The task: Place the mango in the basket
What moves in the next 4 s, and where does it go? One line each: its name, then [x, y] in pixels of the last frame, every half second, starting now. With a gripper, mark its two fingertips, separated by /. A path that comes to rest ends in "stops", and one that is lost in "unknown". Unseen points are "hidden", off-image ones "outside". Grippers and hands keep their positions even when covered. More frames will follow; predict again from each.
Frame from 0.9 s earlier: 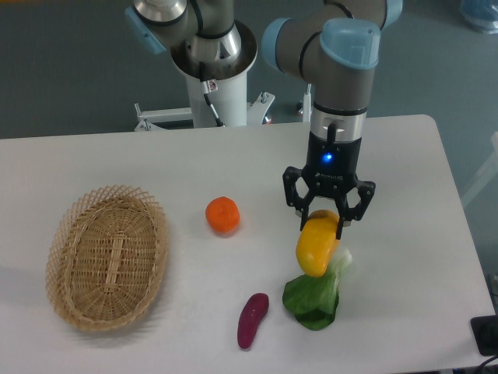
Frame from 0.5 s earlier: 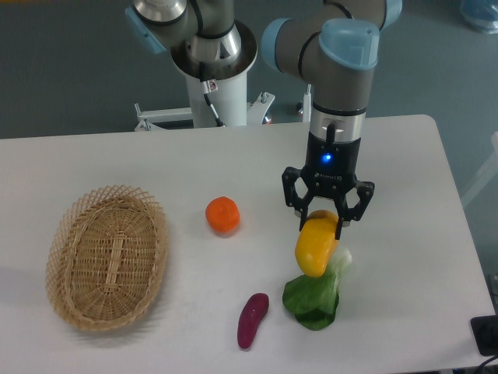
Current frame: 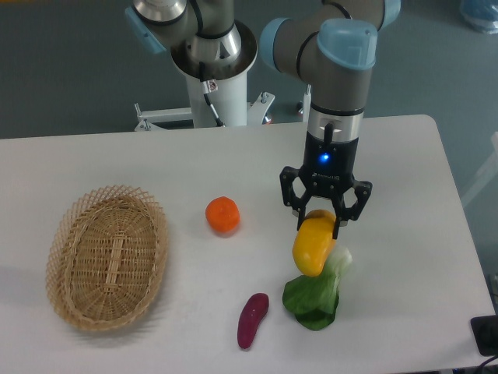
yellow mango: [314, 243] [250, 249] [177, 251] [127, 253] [109, 256] [107, 258] [113, 255] stops
gripper: [334, 236]/[305, 229] [288, 243]/[259, 237] [188, 243]/[163, 236] [141, 245]/[118, 236] [126, 252]/[105, 241] [123, 255]/[100, 242] [125, 258]/[98, 243] [130, 269]/[92, 249] [160, 265]/[120, 249]

